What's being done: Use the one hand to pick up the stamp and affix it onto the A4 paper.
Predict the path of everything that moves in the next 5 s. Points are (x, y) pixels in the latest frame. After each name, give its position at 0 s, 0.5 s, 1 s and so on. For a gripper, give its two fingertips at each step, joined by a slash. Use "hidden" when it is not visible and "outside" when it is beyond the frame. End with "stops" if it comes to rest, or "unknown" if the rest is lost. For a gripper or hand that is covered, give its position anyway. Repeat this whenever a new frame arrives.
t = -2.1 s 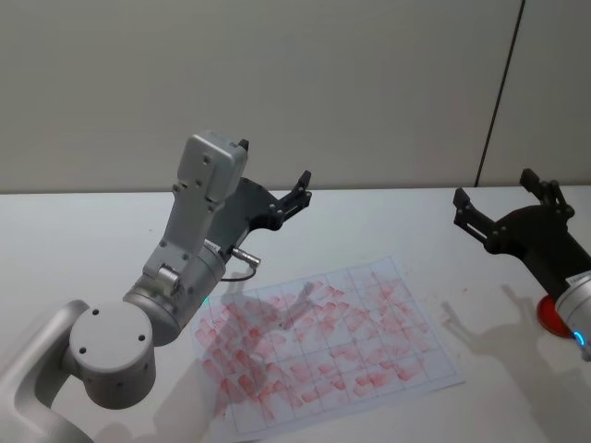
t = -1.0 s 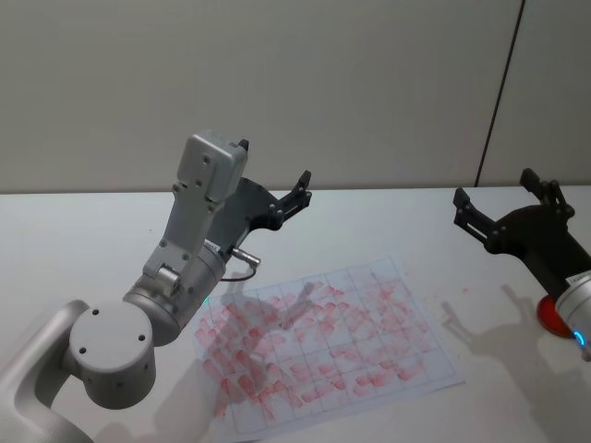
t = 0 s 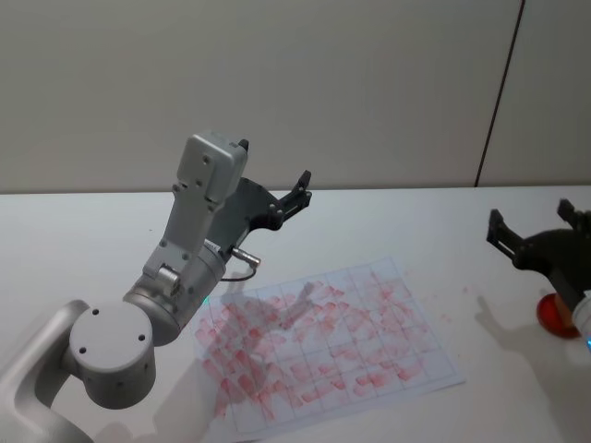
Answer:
wooden stamp: (569, 307) (569, 307) (569, 307) (569, 307) (569, 307) (571, 308) (572, 309) (573, 301) (559, 253) (503, 217) (428, 234)
robot's right gripper: (490, 221)/(555, 210) (508, 250)/(573, 244) (515, 272)/(578, 269) (522, 288)/(584, 284) (538, 298)/(586, 295) (557, 303)/(576, 302) (562, 306)/(576, 305) (563, 304)/(577, 303) (557, 246)/(572, 245) (493, 214)/(506, 211) (420, 233)/(432, 229)

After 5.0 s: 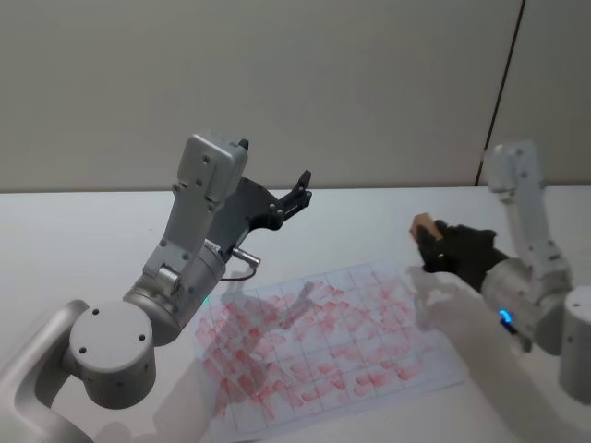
wooden stamp: (428, 234) (395, 250) (387, 263) (382, 267) (375, 269) (372, 270) (391, 260) (447, 232) (496, 247) (531, 272) (555, 286)
robot's right gripper: (420, 233)/(432, 229) (386, 249)/(397, 245) (377, 262)/(388, 258) (374, 267)/(385, 263) (366, 271)/(376, 267) (362, 274)/(373, 269) (379, 261)/(390, 256) (438, 228)/(451, 224) (488, 246)/(501, 244) (520, 272)/(533, 270) (549, 284)/(563, 283)

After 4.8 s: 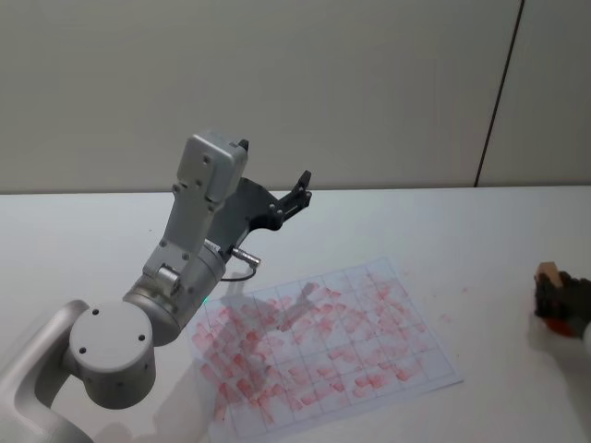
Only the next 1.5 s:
wooden stamp: (549, 281) (563, 293) stops
robot's right gripper: (540, 280)/(554, 279) (545, 288)/(569, 286) (526, 276)/(579, 271) (526, 239)/outside

